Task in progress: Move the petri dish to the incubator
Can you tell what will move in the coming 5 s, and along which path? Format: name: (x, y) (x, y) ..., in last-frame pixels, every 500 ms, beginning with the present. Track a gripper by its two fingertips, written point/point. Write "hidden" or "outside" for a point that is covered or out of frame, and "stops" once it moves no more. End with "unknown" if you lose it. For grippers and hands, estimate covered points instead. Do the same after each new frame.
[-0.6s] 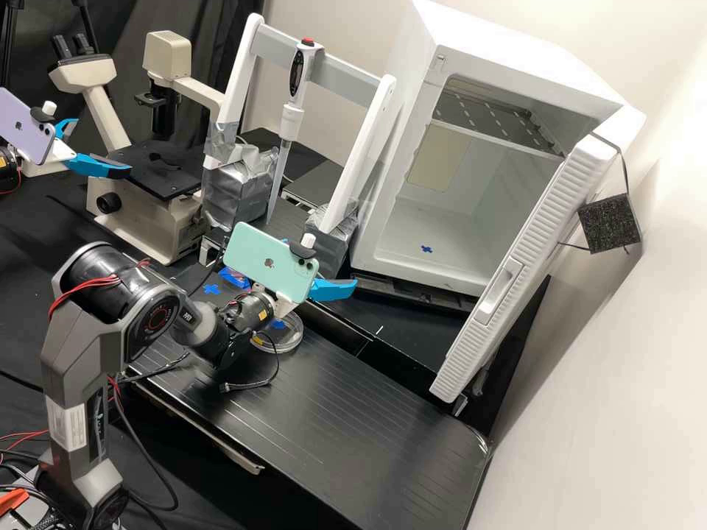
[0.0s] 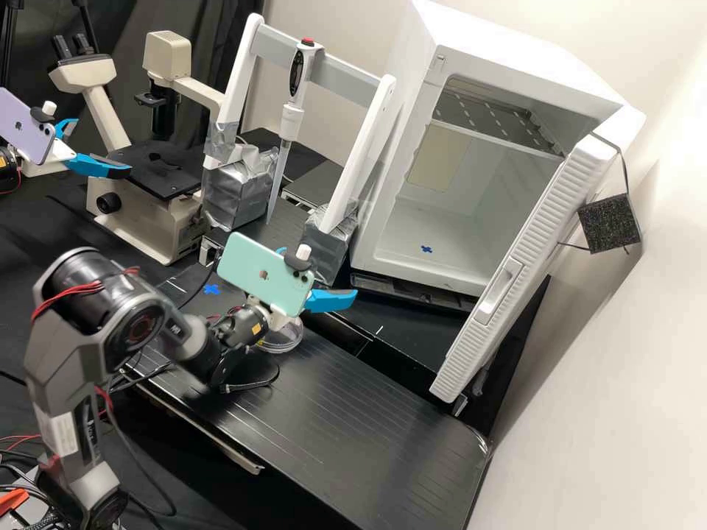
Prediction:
clear petri dish: (275, 328) (275, 328) (275, 328) (275, 328) (275, 328) (275, 328) (277, 328) (291, 325) (324, 316) (377, 280) (423, 246)
right gripper: (284, 248)/(357, 290) (266, 267)/(343, 309) (248, 285)/(330, 327) (235, 299)/(320, 342) (241, 298)/(321, 338) (252, 299)/(317, 335) (255, 300)/(317, 335) (270, 296)/(330, 334) (304, 284)/(361, 331) (356, 248)/(412, 292) (407, 217)/(461, 254)

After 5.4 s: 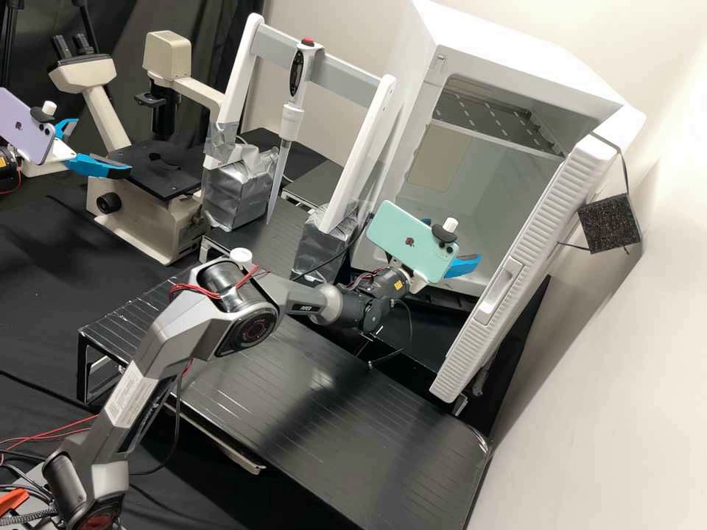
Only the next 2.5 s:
right gripper: (428, 223)/(481, 255) (414, 227)/(466, 258) (407, 226)/(466, 260) (400, 224)/(466, 262) (394, 224)/(464, 266) (388, 227)/(463, 273)

